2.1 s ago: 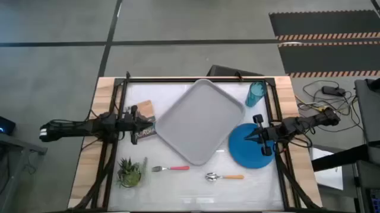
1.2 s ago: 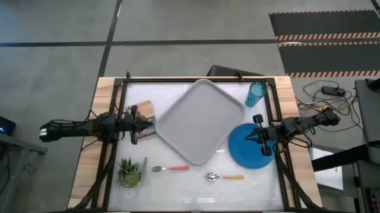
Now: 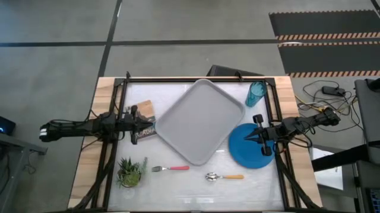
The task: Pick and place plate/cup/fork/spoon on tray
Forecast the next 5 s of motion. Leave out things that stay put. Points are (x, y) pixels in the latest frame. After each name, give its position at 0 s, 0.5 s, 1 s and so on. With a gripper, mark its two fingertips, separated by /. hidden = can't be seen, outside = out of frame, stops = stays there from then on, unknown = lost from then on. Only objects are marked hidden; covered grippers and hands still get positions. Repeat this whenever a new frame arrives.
robot's left gripper: (153, 124)/(153, 124) (153, 124)/(153, 124) (151, 120)/(151, 120) (145, 116)/(145, 116) stops
robot's right gripper: (243, 140)/(243, 140) (243, 140)/(243, 140) (242, 135)/(242, 135) (242, 128)/(242, 128) (241, 127)/(240, 127) (241, 127)/(241, 127) (225, 133)/(225, 133) (233, 145)/(233, 145) (239, 162)/(239, 162) (233, 164)/(236, 161) (232, 161)/(238, 156)

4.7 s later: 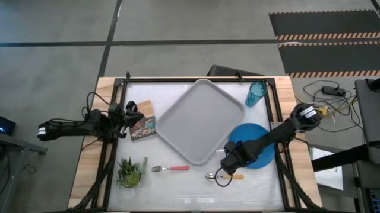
blue plate: (252, 146) (252, 146) (252, 146) (251, 146) (251, 147) (252, 149) (244, 155) (248, 160) stops
robot's right gripper: (233, 162)/(238, 158) (231, 160)/(237, 155) (232, 160)/(237, 155) (235, 159)/(236, 158) (238, 160)/(239, 159) (242, 158)/(242, 158) (235, 156)/(235, 156) (233, 166)/(233, 166) (226, 168)/(231, 164) (219, 168)/(228, 163) (222, 172)/(231, 166)

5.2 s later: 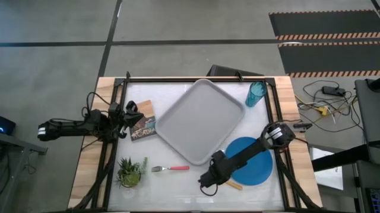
blue plate: (249, 161) (249, 161) (249, 159) (248, 158) (237, 150) (227, 136) (214, 118) (207, 108) stops
robot's right gripper: (225, 170)/(234, 165) (226, 169)/(234, 164) (231, 167)/(231, 167) (232, 166)/(232, 166) (225, 162)/(226, 162) (222, 141)/(222, 141) (206, 127)/(206, 126) (200, 121)/(200, 121) (198, 119)/(198, 119) (201, 124)/(202, 120) (201, 128)/(203, 122)

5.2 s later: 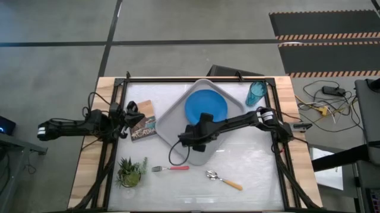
spoon with orange handle: (224, 180) (224, 180) (224, 180) (224, 180) (224, 180) (224, 180) (219, 173) (210, 160) (199, 144) (192, 135) (192, 133)
robot's right gripper: (200, 133)/(202, 127) (200, 157)/(201, 151) (212, 164)/(213, 158) (220, 183)/(221, 177) (224, 185)/(225, 179) (224, 182)/(224, 180) (224, 182)/(224, 181) (209, 161)/(210, 160) (197, 143)/(198, 142) (190, 136)/(191, 135) (190, 133)/(191, 132)

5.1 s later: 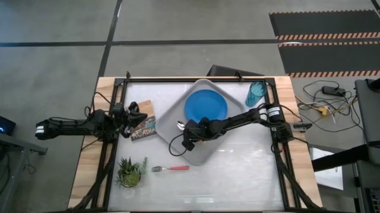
fork with red handle: (170, 168) (170, 168) (170, 168) (170, 168) (170, 168) (170, 168) (170, 168) (172, 167) (176, 163) (183, 164) (186, 164)
robot's left gripper: (147, 116)/(147, 116) (147, 116)/(147, 116) (147, 116)/(147, 116) (148, 116)/(148, 116) (147, 116)/(147, 116) (147, 115)/(147, 115) (148, 116)/(148, 116) (148, 116)/(148, 116) (151, 118)/(151, 118) (158, 126)/(158, 126) (175, 147)/(175, 147)
robot's right gripper: (190, 133)/(191, 132) (190, 133)/(191, 131) (188, 136)/(191, 132) (181, 152)/(182, 147) (175, 161)/(175, 156) (166, 171)/(166, 164) (169, 171)/(169, 166) (170, 170)/(170, 169) (177, 164)/(176, 163) (183, 164)/(183, 163) (186, 168)/(185, 166)

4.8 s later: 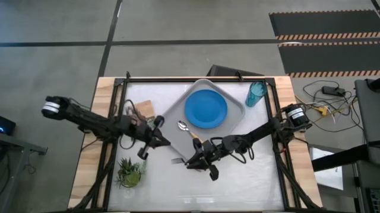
fork with red handle: (186, 164) (186, 164) (183, 157) (183, 156) (184, 155) (185, 141) (185, 130) stops
robot's left gripper: (170, 143)/(170, 143) (177, 147)/(174, 154) (180, 146)/(175, 158) (179, 149)/(177, 153) (180, 145)/(180, 145) (179, 123)/(179, 123) (177, 117)/(177, 117) (177, 117)/(177, 117) (177, 117)/(177, 117) (177, 117)/(177, 117) (174, 116)/(176, 120)
robot's right gripper: (186, 166)/(185, 165) (185, 165)/(184, 164) (182, 157)/(181, 156) (182, 157)/(181, 156) (182, 159)/(181, 153) (188, 141)/(190, 135) (183, 137)/(186, 131) (180, 133)/(184, 127) (182, 129)/(183, 127) (183, 128)/(184, 127) (183, 131)/(184, 131)

